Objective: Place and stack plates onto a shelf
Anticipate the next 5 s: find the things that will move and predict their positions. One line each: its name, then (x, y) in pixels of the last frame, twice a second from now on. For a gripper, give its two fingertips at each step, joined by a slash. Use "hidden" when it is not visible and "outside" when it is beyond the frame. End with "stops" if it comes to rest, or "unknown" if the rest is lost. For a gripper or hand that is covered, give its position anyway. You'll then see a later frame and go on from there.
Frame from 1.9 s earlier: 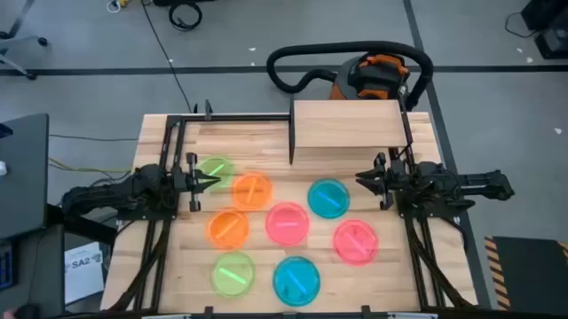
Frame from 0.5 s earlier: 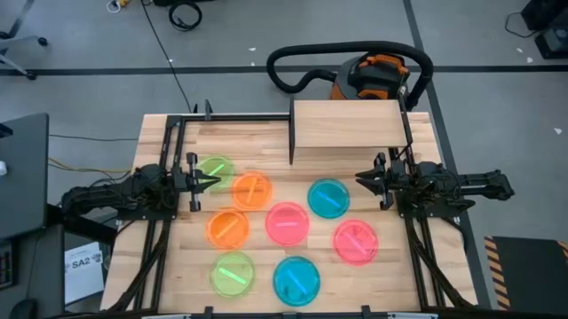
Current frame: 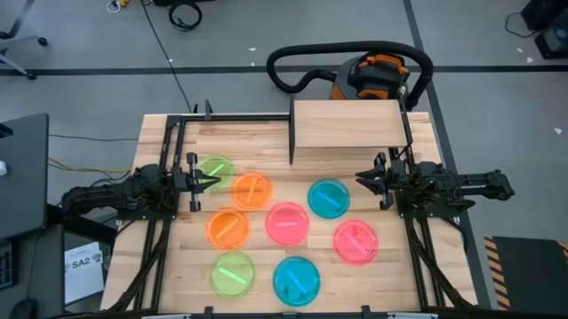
robot's right gripper: (356, 178)/(355, 174) (357, 177)/(357, 172) (369, 167)/(368, 163) (385, 162)/(383, 157) (373, 155)/(372, 150) (360, 158)/(362, 154) (372, 164)/(376, 162) (372, 176)/(375, 174) (360, 188)/(364, 186) (356, 191)/(359, 190) (351, 194)/(354, 193)

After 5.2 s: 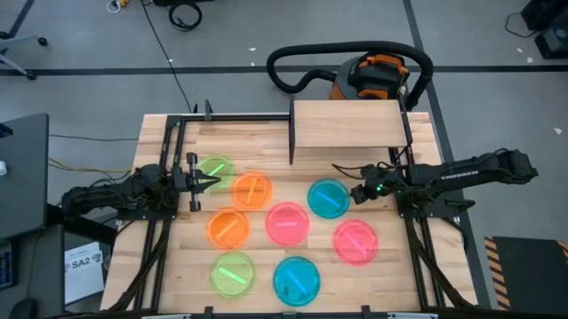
robot's right gripper: (350, 195)/(352, 194) (348, 195)/(351, 195) (348, 195)/(351, 194) (348, 194)/(351, 194) (348, 195)/(351, 194) (344, 196)/(346, 196) (344, 195)/(345, 195) (344, 195)/(344, 195) (342, 193)/(342, 193) (340, 192)/(340, 192) (335, 183)/(335, 183)

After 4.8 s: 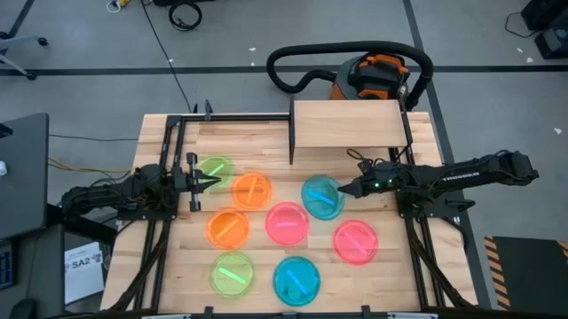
blue plate: (323, 197) (325, 180) (341, 151) (359, 127) (366, 120) (371, 118) (373, 118) stops
robot's right gripper: (337, 188)/(337, 188) (340, 172)/(340, 172) (361, 139)/(361, 139) (381, 120)/(381, 120) (391, 111)/(391, 111) (392, 112)/(392, 112) (395, 112)/(395, 112) (396, 117)/(396, 117) stops

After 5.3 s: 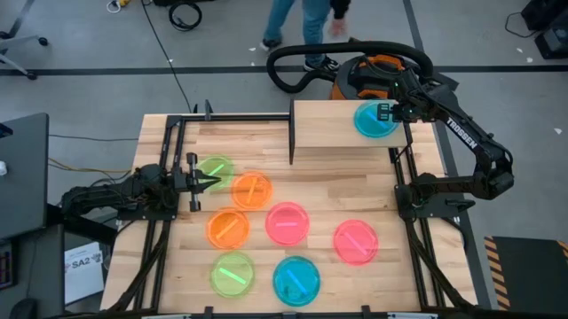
robot's left gripper: (221, 178)/(221, 180) (221, 178)/(221, 180) (219, 176)/(219, 178) (207, 164)/(208, 165) (216, 148)/(217, 153) (242, 147)/(246, 154) (251, 150)/(255, 156) (243, 158)/(247, 162) (243, 168)/(248, 172) stops
robot's right gripper: (396, 118)/(399, 118) (396, 118)/(399, 118) (397, 121)/(400, 121) (392, 128)/(395, 128) (371, 139)/(374, 138) (343, 161)/(345, 160) (338, 176)/(340, 174) stops

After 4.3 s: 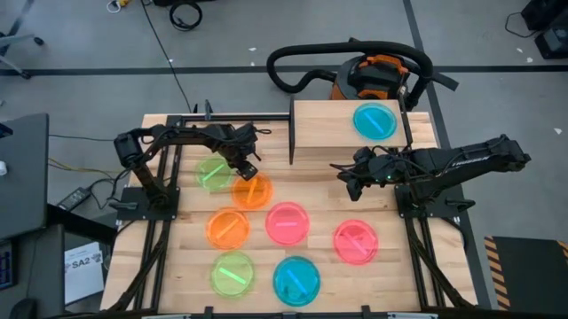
orange plate: (251, 191) (251, 191) (252, 191) (254, 190) (257, 188) (261, 186) (267, 180) (277, 169) (286, 150) stops
robot's left gripper: (243, 170)/(247, 174) (243, 169)/(247, 173) (244, 173)/(248, 177) (246, 175)/(247, 176) (246, 176)/(247, 176) (248, 175)/(248, 176) (252, 163)/(252, 163) (264, 149)/(264, 150) (268, 133)/(268, 133) stops
robot's right gripper: (338, 177)/(339, 175) (338, 177)/(339, 175) (338, 177)/(339, 175) (338, 177)/(339, 175) (338, 177)/(339, 175) (338, 177)/(339, 175) (339, 177)/(340, 175) (338, 177)/(340, 175) (333, 168)/(333, 166) (323, 156)/(325, 154) (312, 147)/(315, 144)

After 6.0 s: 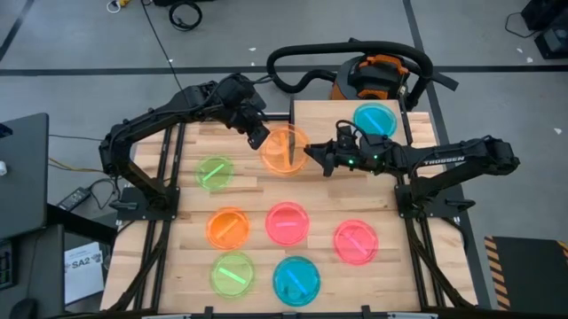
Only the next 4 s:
orange plate: (285, 149) (286, 148) (287, 147) (287, 147) (287, 146) (287, 143) (289, 138) (298, 130) (316, 118)
robot's left gripper: (268, 133)/(269, 133) (269, 132)/(269, 133) (270, 130)/(271, 132) (270, 131)/(271, 132) (270, 129)/(272, 133) (269, 126)/(271, 130) (253, 119)/(255, 124) (244, 132)/(244, 138) (242, 155)/(243, 160)
robot's right gripper: (304, 149)/(306, 146) (304, 148)/(306, 146) (305, 146)/(306, 145) (306, 145)/(306, 145) (306, 144)/(307, 144) (308, 137)/(308, 136) (310, 132)/(310, 131) (317, 125)/(318, 125) (339, 114)/(339, 114)

